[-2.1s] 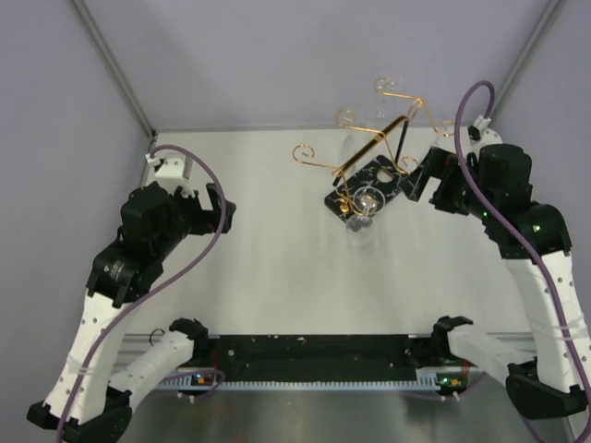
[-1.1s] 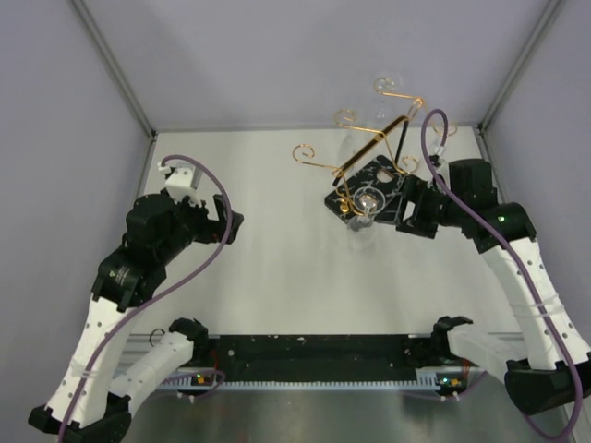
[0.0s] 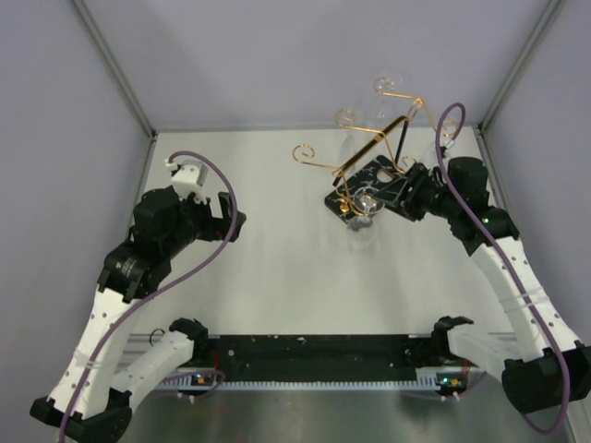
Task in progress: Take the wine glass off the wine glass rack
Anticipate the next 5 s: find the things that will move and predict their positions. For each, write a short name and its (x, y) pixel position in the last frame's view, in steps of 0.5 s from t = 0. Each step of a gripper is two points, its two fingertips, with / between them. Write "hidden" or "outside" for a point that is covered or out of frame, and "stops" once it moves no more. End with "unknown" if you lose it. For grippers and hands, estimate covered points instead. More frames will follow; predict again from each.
clear wine glass: (363, 222) (364, 222) (372, 221) (370, 219) (365, 217) (363, 212) (361, 206) (358, 201) (380, 182) (386, 207) (370, 212)
robot's left gripper: (211, 211)/(244, 216) (211, 210)/(244, 216) (211, 211)/(244, 216) (211, 211)/(244, 216) (211, 212)/(244, 218) (211, 213)/(244, 218) (211, 213)/(243, 218) (213, 214)/(245, 219) (227, 218)/(256, 223) (253, 221)/(274, 227) (277, 221)/(286, 221)
robot's right gripper: (375, 195)/(382, 202) (374, 198)/(376, 200) (375, 198)/(376, 200) (374, 195)/(375, 196) (371, 193)/(372, 194) (373, 198)/(374, 199) (368, 194)/(369, 195) (368, 178)/(369, 179) (394, 153)/(395, 154) (400, 188)/(400, 189) (389, 192)/(388, 193)

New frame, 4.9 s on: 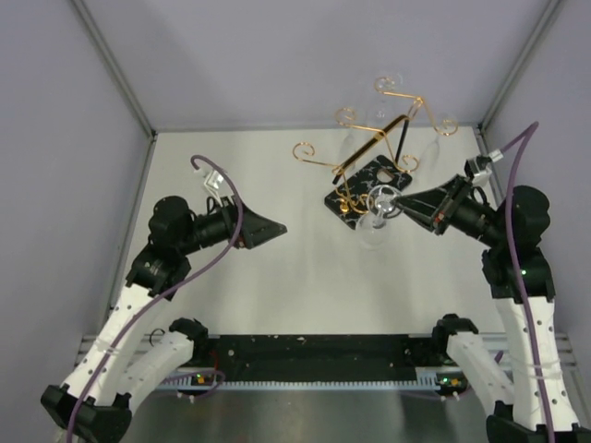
clear wine glass: (376, 221) (356, 190) (337, 171) (316, 173) (310, 175) (309, 175) (313, 180) (317, 189) (318, 188) (319, 194) (317, 196)
robot's left gripper: (273, 226)/(286, 227) (284, 215)/(285, 212) (291, 203)/(278, 195) (288, 192)/(268, 187) (281, 188)/(265, 185) (277, 181)/(268, 178) (275, 178)/(268, 176) (280, 178)/(275, 176) (278, 175)/(276, 174) (280, 183)/(279, 182) (283, 189)/(281, 189)
robot's right gripper: (394, 199)/(394, 200) (377, 165)/(377, 166) (376, 149)/(375, 150) (345, 151)/(344, 152) (349, 151)/(348, 152) (348, 152)/(347, 153) (365, 165)/(364, 166) (378, 187)/(376, 187) (379, 188)/(377, 189) (379, 193)/(377, 194) (378, 199)/(376, 199)

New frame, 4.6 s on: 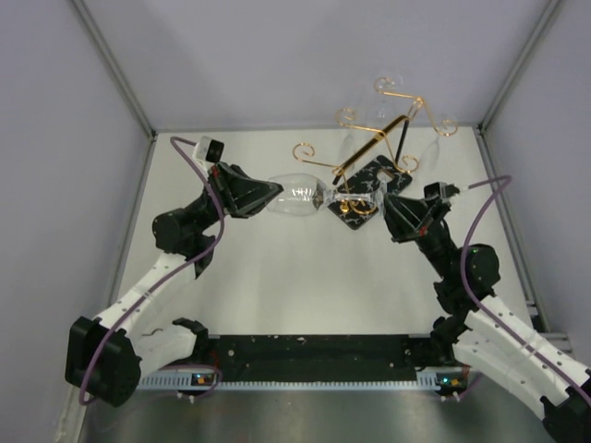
clear wine glass: (319, 196) (316, 196) (314, 197) (306, 204) (293, 216) (281, 228) (256, 199) (231, 164) (220, 169) (210, 175) (210, 177)
robot's left gripper: (281, 185)/(279, 185) (283, 190)/(281, 189) (279, 191)/(277, 192) (285, 195)/(285, 195) (289, 197)/(289, 198) (271, 219)/(272, 219) (255, 202)/(256, 202) (241, 151)/(242, 150) (212, 146)/(213, 146) (215, 159)/(216, 159) (216, 162)/(218, 161)
robot's right gripper: (379, 194)/(377, 195) (378, 200)/(375, 201) (368, 202)/(363, 205) (366, 220)/(359, 226) (364, 243)/(359, 250) (355, 244)/(353, 251) (351, 241)/(351, 248) (348, 246)/(348, 254) (342, 248)/(343, 255) stops

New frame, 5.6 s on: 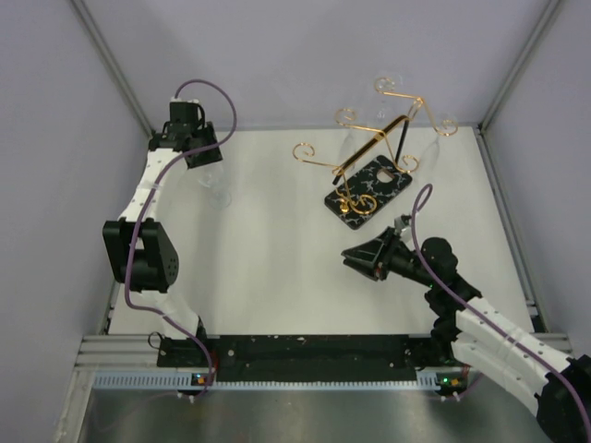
robot's left gripper: (206, 162)/(219, 159) (199, 153)/(213, 149) (210, 154)/(227, 149) (232, 159)/(257, 154) (245, 173)/(268, 171) (252, 189)/(272, 189) (253, 195)/(272, 196) (254, 195)/(272, 198) stops
robot's right gripper: (343, 251)/(345, 259) (343, 247)/(345, 255) (349, 233)/(353, 241) (368, 184)/(376, 192) (409, 136)/(417, 149) (461, 122)/(467, 139) (469, 113)/(473, 126) (458, 103)/(460, 115) (451, 100)/(451, 109) (447, 107)/(446, 115) (441, 116)/(441, 116)

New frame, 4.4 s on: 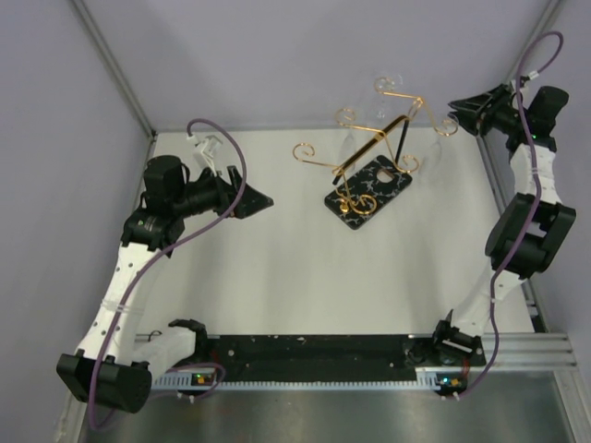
ribbed clear champagne flute: (432, 149) (434, 151) (436, 154) (438, 157) (437, 161) (435, 157) (436, 141) (443, 145) (459, 157) (456, 161) (443, 155)
robot's right gripper: (448, 105)/(448, 114) (441, 116)/(441, 117) (442, 115)/(442, 116) (447, 115)/(447, 115) (445, 123)/(445, 123) (443, 114)/(443, 114) (440, 100)/(440, 100) (452, 99)/(452, 100) (475, 115)/(475, 115) (474, 120)/(474, 120) (477, 100)/(477, 100)

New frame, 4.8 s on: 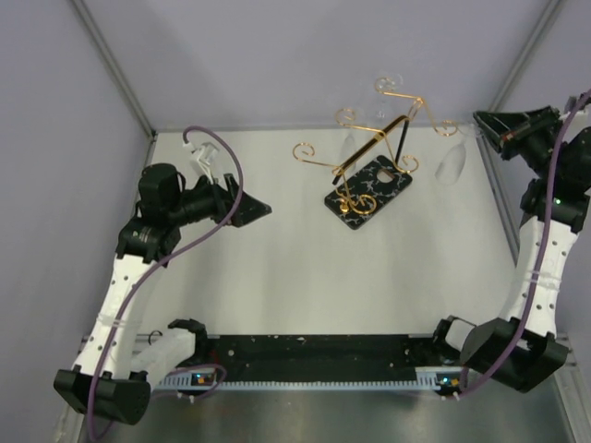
ribbed clear champagne flute: (454, 158) (422, 148) (389, 138) (354, 135) (326, 146) (321, 148) (328, 149) (324, 155) (317, 164) stops
robot's left gripper: (252, 205)/(270, 208) (262, 193)/(273, 196) (276, 165)/(270, 161) (285, 161)/(266, 157) (289, 161)/(266, 153) (290, 157)/(271, 151) (289, 158)/(268, 153) (286, 161)/(271, 159) (264, 165)/(264, 165) stops
robot's right gripper: (477, 113)/(476, 113) (459, 72)/(459, 72) (423, 66)/(423, 66) (392, 90)/(392, 90) (359, 103)/(358, 103) (359, 107)/(359, 107) (374, 113)/(373, 113) (370, 116)/(370, 116) (379, 120)/(378, 120) (390, 130)/(371, 131) (398, 146)/(371, 148)

